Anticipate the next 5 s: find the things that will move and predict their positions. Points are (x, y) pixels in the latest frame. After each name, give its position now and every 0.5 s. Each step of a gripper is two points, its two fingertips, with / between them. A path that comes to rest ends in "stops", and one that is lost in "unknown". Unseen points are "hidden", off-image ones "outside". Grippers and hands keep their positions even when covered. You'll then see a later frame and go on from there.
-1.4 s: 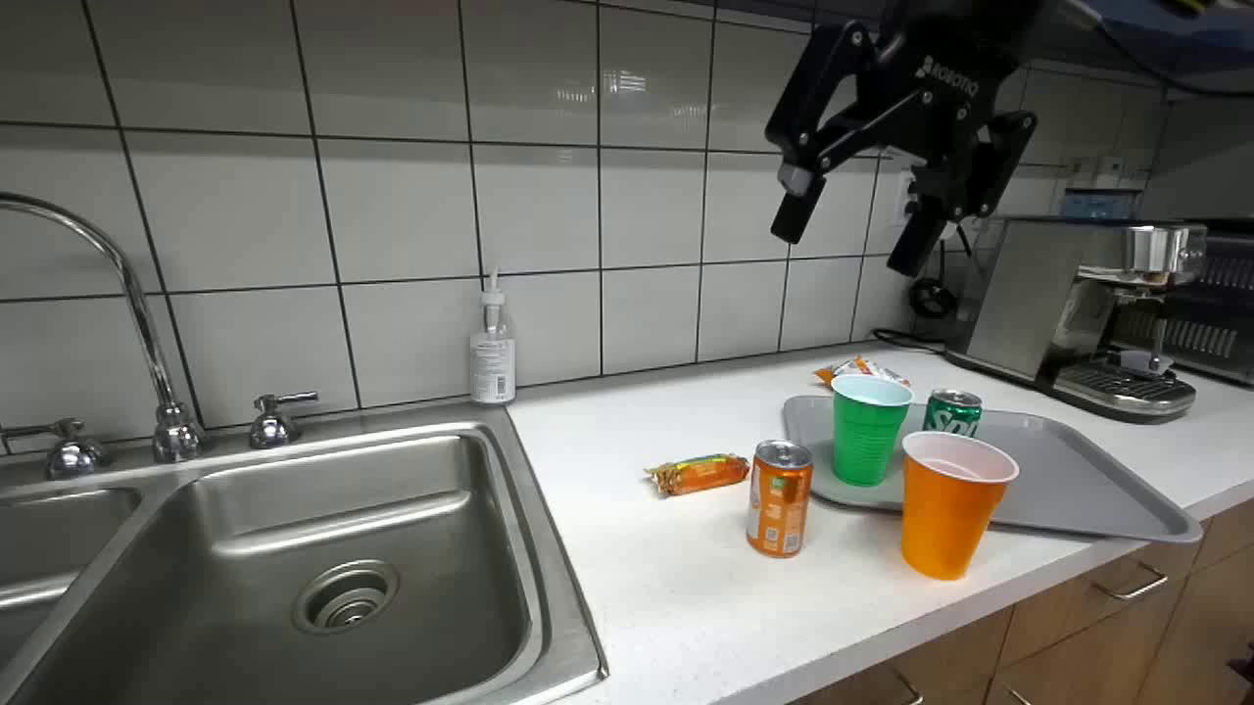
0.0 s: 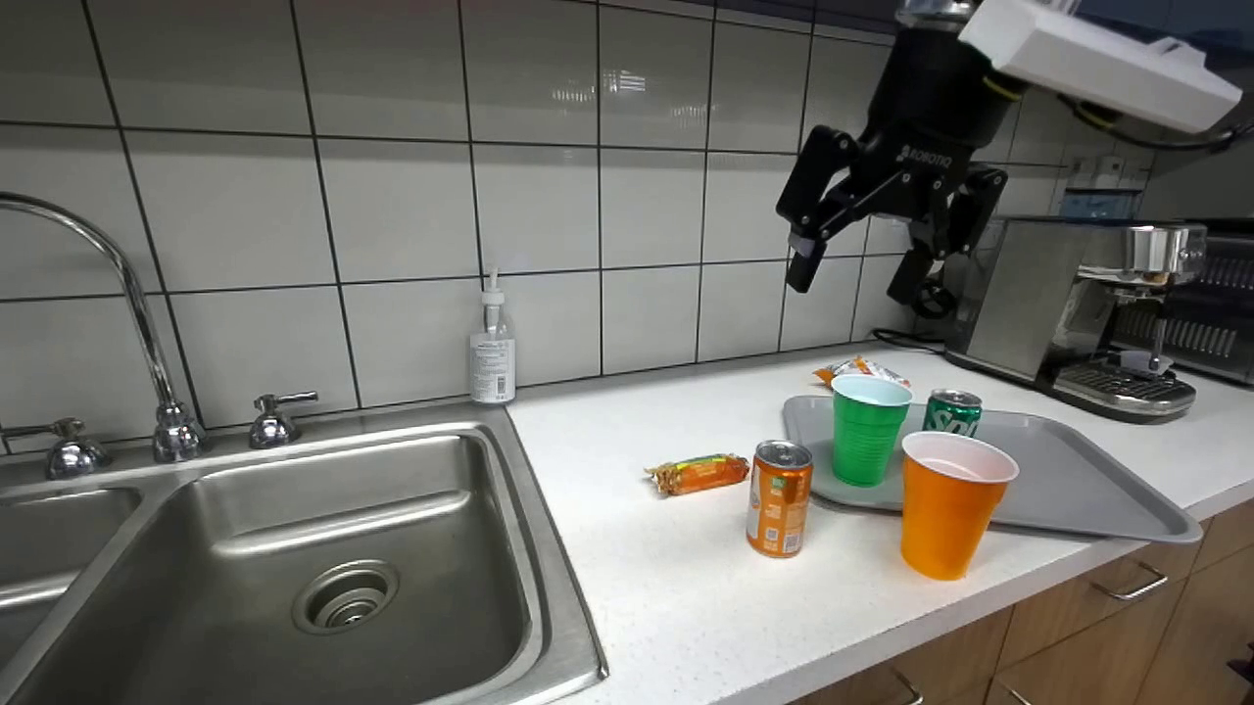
gripper: (891, 296)/(801, 288) (887, 305)/(799, 301) (883, 306)/(797, 305) (874, 314)/(793, 312) (865, 324)/(790, 321) (856, 336)/(786, 333) (863, 356)/(795, 357) (865, 382)/(798, 385) (850, 396)/(788, 399) (828, 403)/(805, 404) (822, 391)/(819, 392)

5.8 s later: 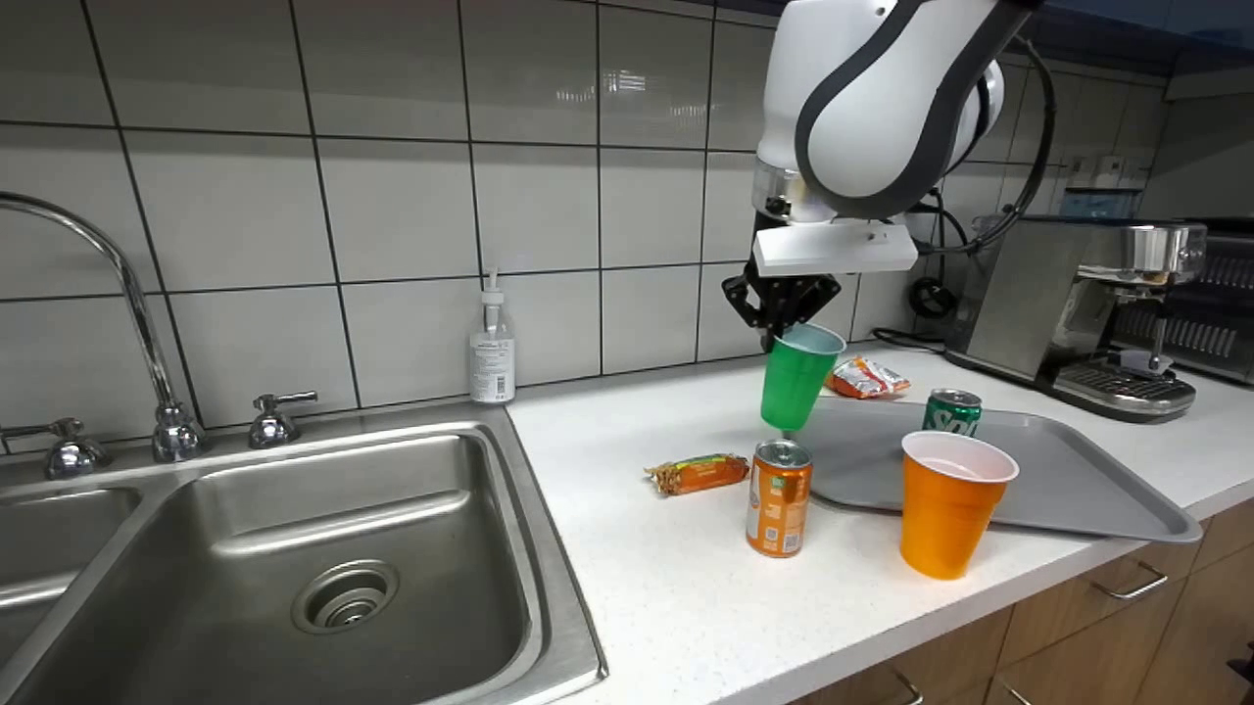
green plastic cup: (797, 376) (744, 368) (699, 371) (670, 379) (646, 389) (622, 399) (622, 407) stops
gripper: (771, 348)/(767, 349) (714, 342)/(711, 343) (671, 350)/(667, 350) (626, 359)/(622, 359) (591, 375)/(587, 376) (587, 381)/(583, 382) (593, 386)/(589, 387) (604, 388)/(582, 394) (619, 373)/(560, 389) (618, 346)/(551, 361) (641, 323)/(572, 335)

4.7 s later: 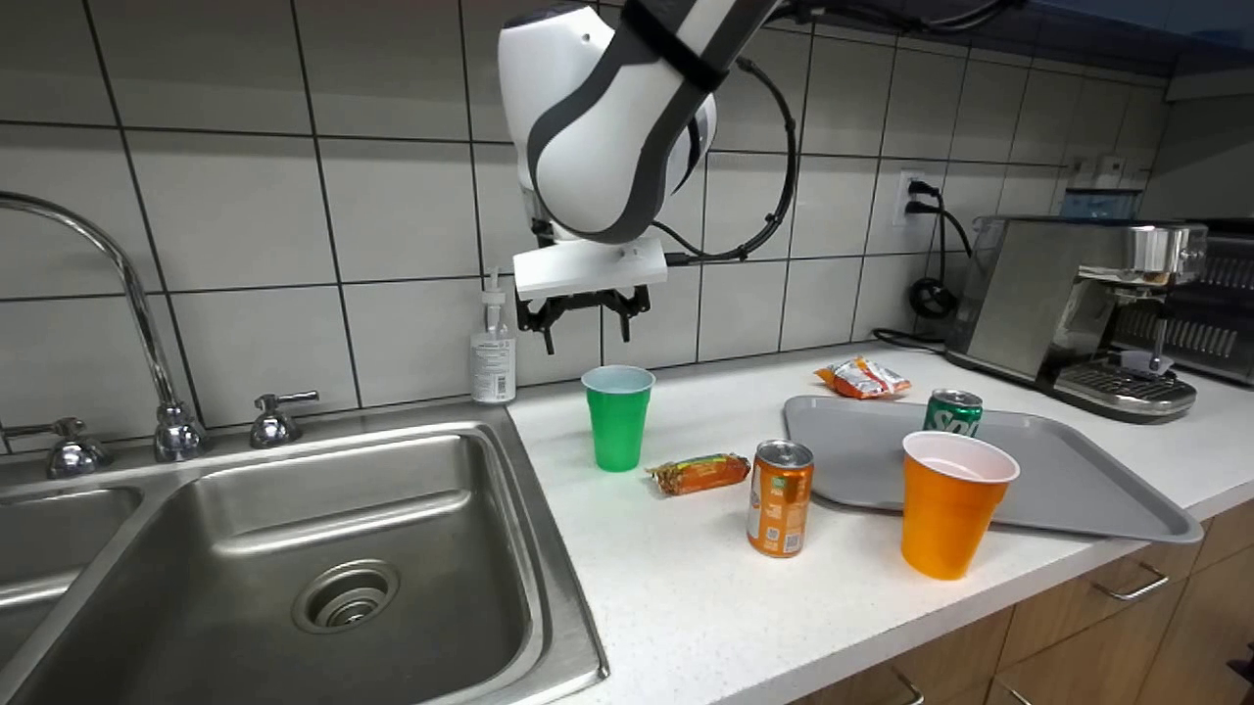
gripper: (621, 336)/(553, 350) (657, 319)/(587, 330) (724, 312)/(652, 321) (792, 303)/(718, 310) (858, 304)/(784, 308) (922, 321)/(844, 323) (979, 352)/(896, 352) (1012, 370)/(926, 369) (1029, 392)/(942, 389) (1034, 404)/(946, 400) (1031, 410)/(945, 405)

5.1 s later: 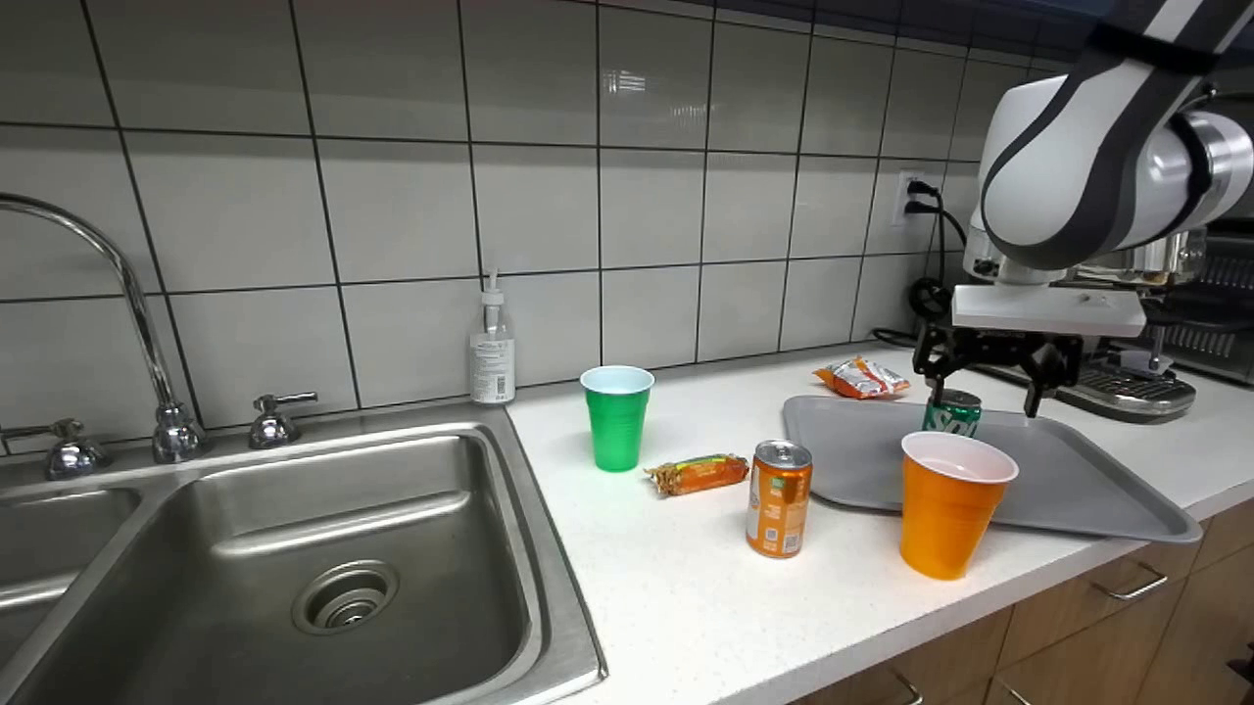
green Sprite can: (946, 433) (946, 433) (946, 433) (924, 415) (902, 397) (878, 379) (822, 369) (771, 372) (722, 379) (699, 388) (694, 395)
gripper: (1025, 411)/(940, 405) (1007, 413)/(925, 406) (987, 415)/(909, 407) (970, 419)/(918, 413) (949, 404)/(899, 399) (907, 366)/(858, 363) (853, 354)/(805, 351) (791, 359)/(746, 356) (744, 368)/(702, 364) (721, 376)/(681, 372) (715, 385)/(676, 382)

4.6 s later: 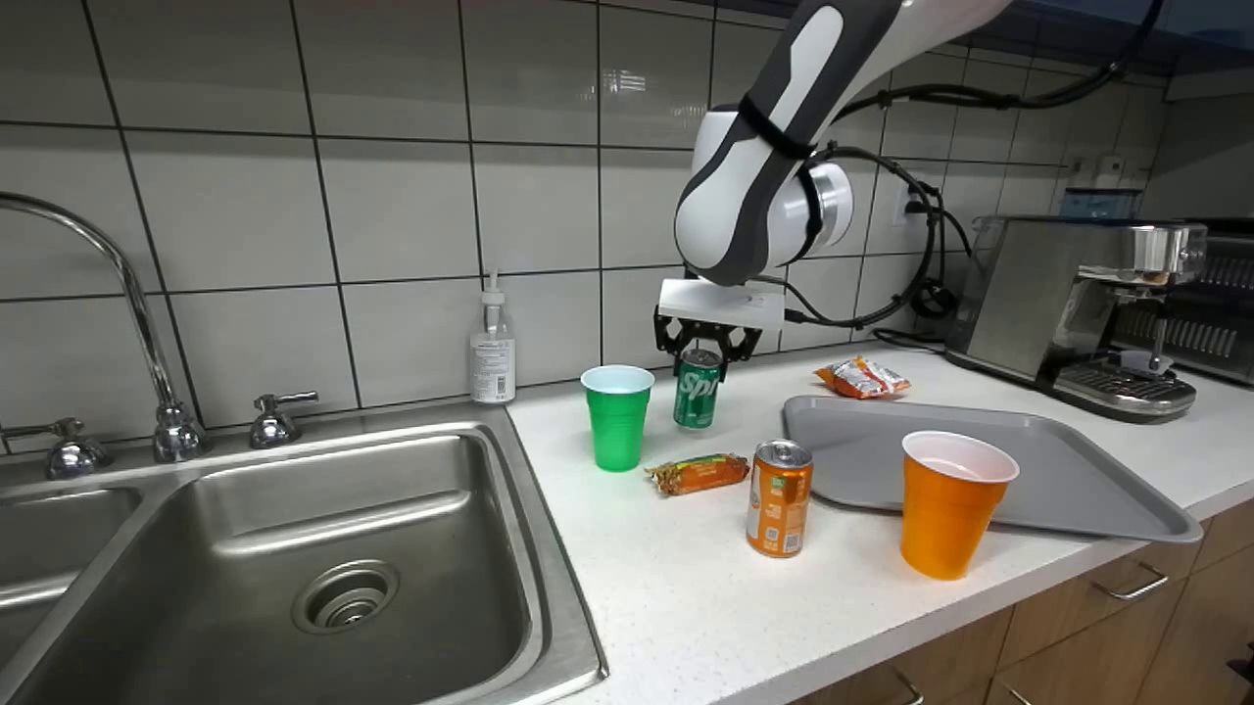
gripper: (719, 378)/(679, 374) (716, 385)/(675, 382) (720, 369)/(660, 365) (714, 354)/(653, 349) (726, 346)/(662, 341) (752, 345)/(683, 343) (762, 352)/(688, 354) (769, 360)/(691, 366) (782, 377)/(703, 387) (788, 389)/(709, 405) (818, 405)/(738, 425)

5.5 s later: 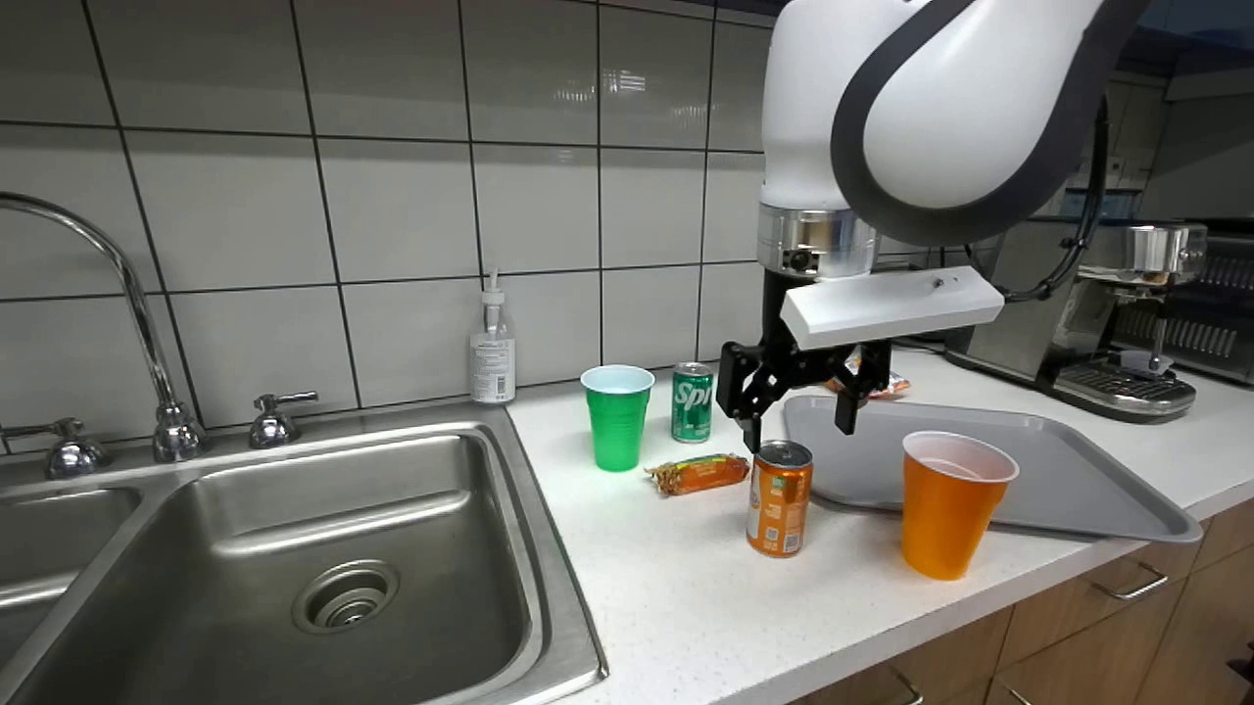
orange soda can: (778, 497) (778, 497) (778, 497) (778, 497) (778, 497) (780, 483) (783, 463) (786, 444) (815, 419) (856, 403) (909, 394)
gripper: (837, 427)/(755, 447) (847, 450)/(763, 470) (847, 463)/(764, 483) (840, 464)/(759, 482) (828, 462)/(748, 480) (809, 468)/(755, 480) (803, 456)/(750, 466) (814, 421)/(762, 429) (846, 397)/(795, 401) (886, 382)/(837, 386) (941, 376)/(891, 378)

